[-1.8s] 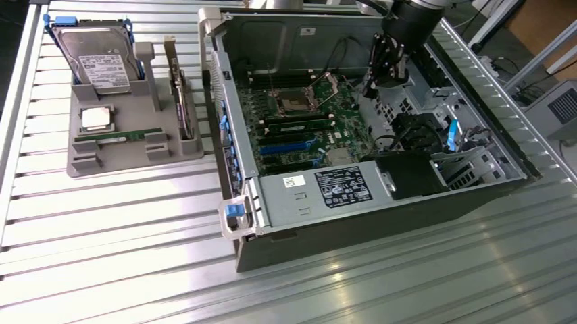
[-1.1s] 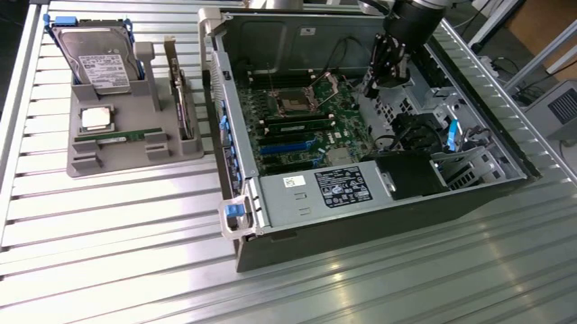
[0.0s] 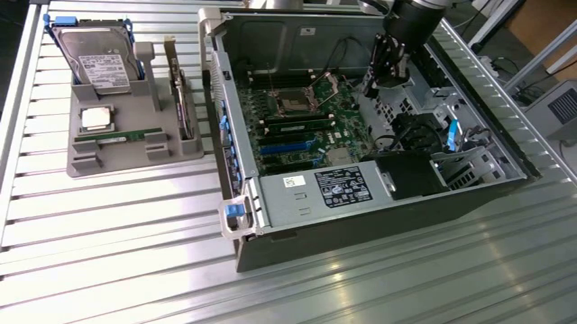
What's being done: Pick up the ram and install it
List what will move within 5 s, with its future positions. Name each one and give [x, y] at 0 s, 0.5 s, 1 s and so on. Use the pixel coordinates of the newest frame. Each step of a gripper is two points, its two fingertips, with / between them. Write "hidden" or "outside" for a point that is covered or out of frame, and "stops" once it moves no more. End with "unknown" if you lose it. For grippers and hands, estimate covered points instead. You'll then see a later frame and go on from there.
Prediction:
black gripper: [364, 94]/[373, 98] [364, 93]/[372, 98] [363, 93]/[371, 98] [363, 92]/[370, 98] [362, 92]/[368, 97] [362, 91]/[367, 97] [362, 90]/[365, 96] stops

